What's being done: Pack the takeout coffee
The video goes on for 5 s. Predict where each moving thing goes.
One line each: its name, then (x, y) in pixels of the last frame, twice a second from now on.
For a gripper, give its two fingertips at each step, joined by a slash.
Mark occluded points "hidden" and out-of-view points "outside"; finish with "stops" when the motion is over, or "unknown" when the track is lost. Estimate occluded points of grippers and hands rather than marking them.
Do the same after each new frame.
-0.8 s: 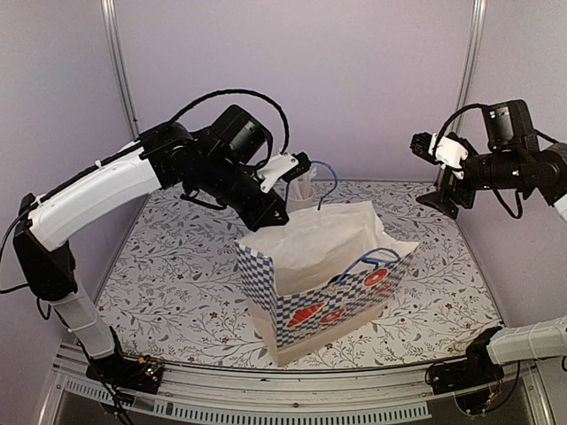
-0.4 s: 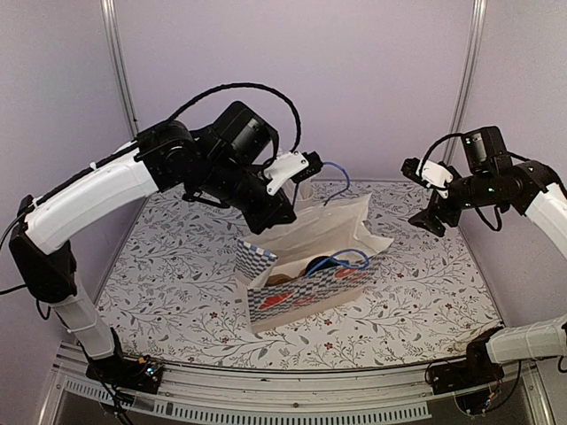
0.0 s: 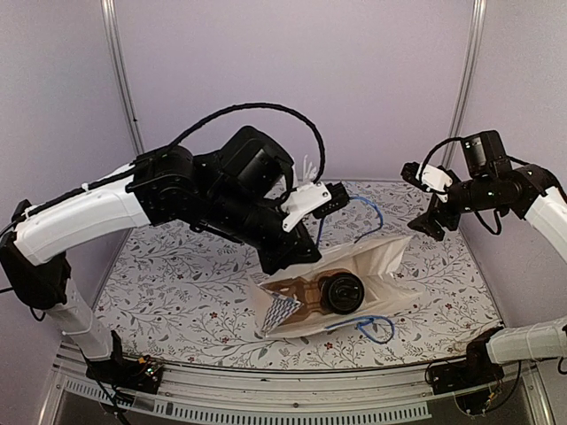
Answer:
blue checkered paper bag: (332, 288) (347, 323) (336, 277) (328, 258) (325, 253) (325, 253) (349, 253) (368, 253) stops
coffee cup with black lid: (341, 292) (355, 314) (347, 286) hidden hidden hidden hidden hidden hidden hidden hidden
brown cardboard cup carrier: (308, 296) (324, 313) hidden hidden hidden hidden hidden hidden hidden hidden hidden
robot's left gripper: (318, 258)/(318, 259) (329, 288)/(330, 290) (310, 222)/(315, 230) (288, 159)/(307, 182) (213, 161)/(235, 166) (224, 268)/(240, 271) (271, 274)/(287, 279) (292, 261)/(309, 268) (253, 180)/(265, 182) (275, 163)/(283, 166) (283, 162)/(290, 165)
robot's right gripper: (410, 225)/(423, 190) (407, 227)/(420, 192) (405, 230)/(417, 195) (407, 227)/(420, 195) (404, 219)/(420, 195) (419, 216)/(440, 198) (425, 215)/(447, 197) stops

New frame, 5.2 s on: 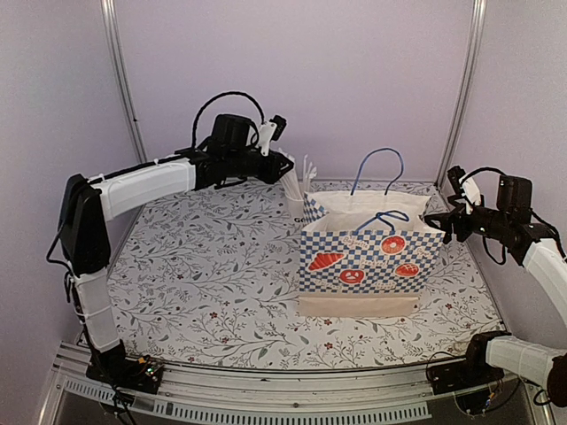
white paper-wrapped straw: (291, 184) (291, 184) (291, 184) (291, 184) (291, 183) (291, 172) (286, 148) (278, 131) (293, 150) (322, 207) hidden
robot's left gripper: (285, 163)/(291, 166) (285, 168)/(290, 170) (280, 165)/(286, 167) (282, 166)/(288, 169) (285, 170)/(287, 171) (276, 142)/(277, 143) (268, 123)/(269, 124) (246, 94)/(246, 94) (254, 118)/(254, 118) (327, 193)/(331, 198) (289, 174)/(306, 191)

